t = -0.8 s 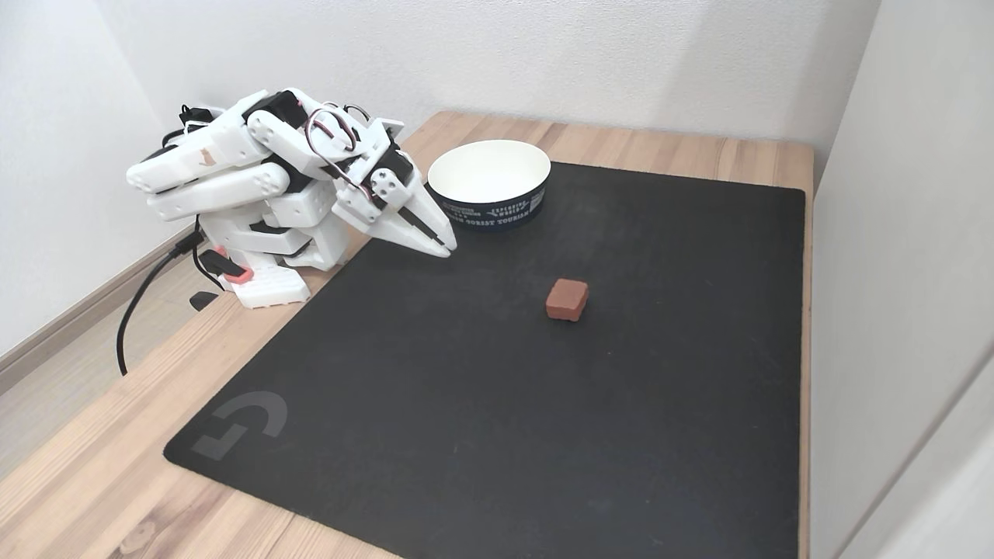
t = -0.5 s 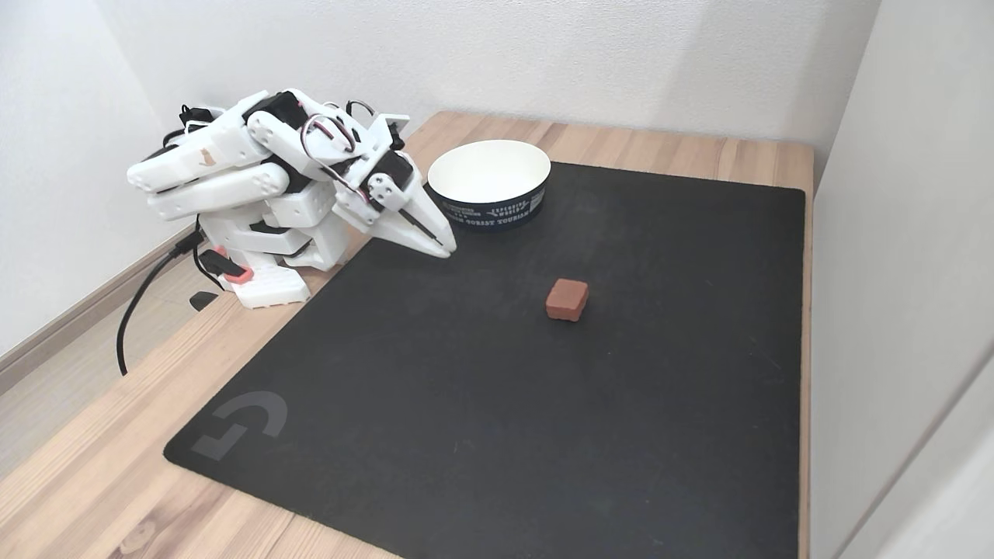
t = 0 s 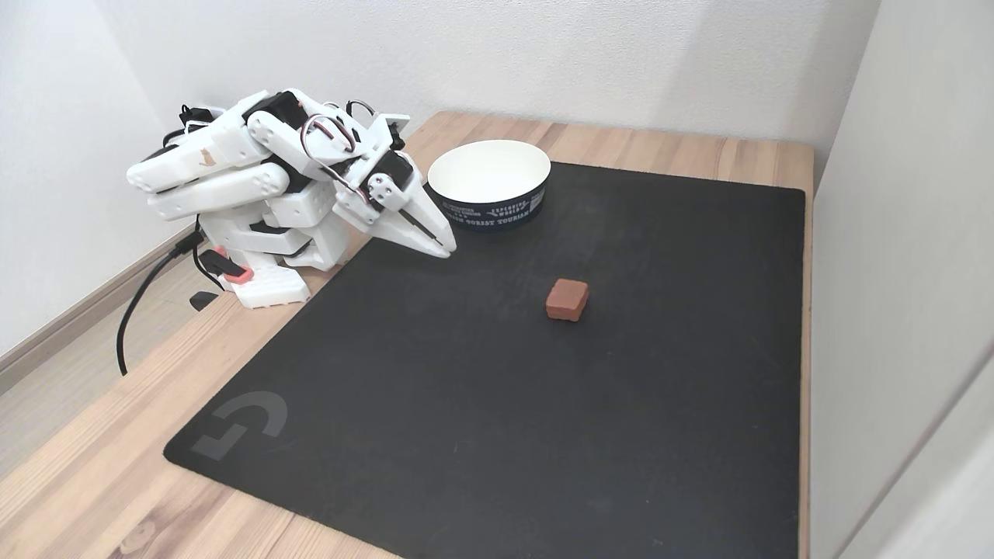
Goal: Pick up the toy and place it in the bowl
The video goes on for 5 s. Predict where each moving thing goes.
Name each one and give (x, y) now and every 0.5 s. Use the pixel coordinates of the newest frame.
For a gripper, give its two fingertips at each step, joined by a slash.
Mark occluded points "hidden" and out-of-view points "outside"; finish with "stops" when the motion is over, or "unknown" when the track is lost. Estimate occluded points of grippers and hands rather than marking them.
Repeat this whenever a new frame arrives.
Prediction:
gripper: (451, 254)/(451, 254) (451, 254)/(451, 254) (451, 254)/(451, 254) (451, 254)/(451, 254) (451, 254)/(451, 254) (449, 260)/(449, 260) (475, 239)/(475, 239) (510, 225)/(510, 225) (559, 257)/(560, 257) (562, 275)/(562, 275) (556, 282)/(559, 282)

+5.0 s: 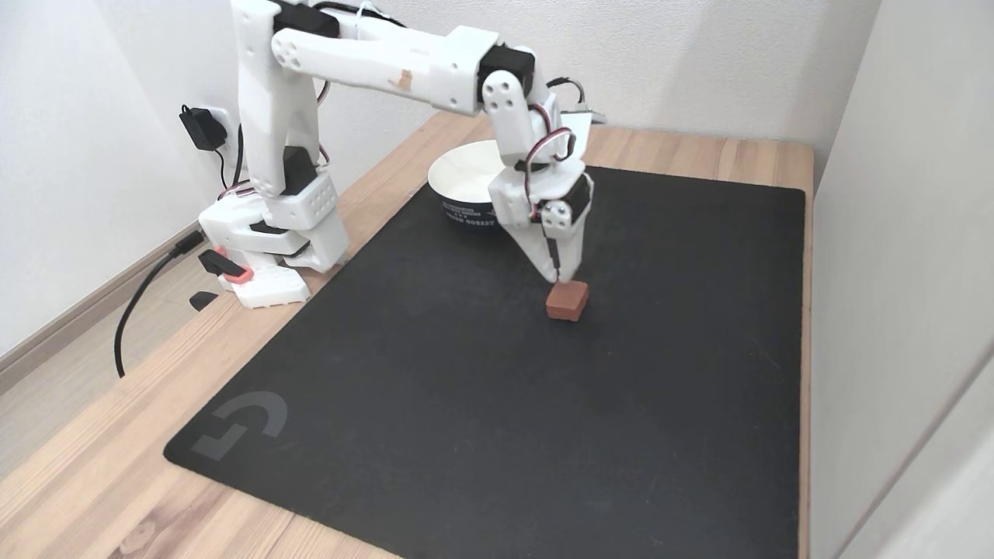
reddish-brown toy block: (567, 300) (567, 300) (567, 300) (567, 300) (558, 297) (556, 214) (508, 177) (480, 161) (494, 176) (503, 183) (503, 183)
gripper: (556, 282)/(559, 282) (546, 281)/(592, 290) (536, 284)/(581, 295) (534, 310)/(577, 325) (543, 311)/(554, 314) (546, 218)/(558, 215) (499, 143)/(508, 136) (473, 178)/(482, 172) (481, 177)/(508, 158) (545, 136)/(545, 135) (491, 255)/(492, 255)

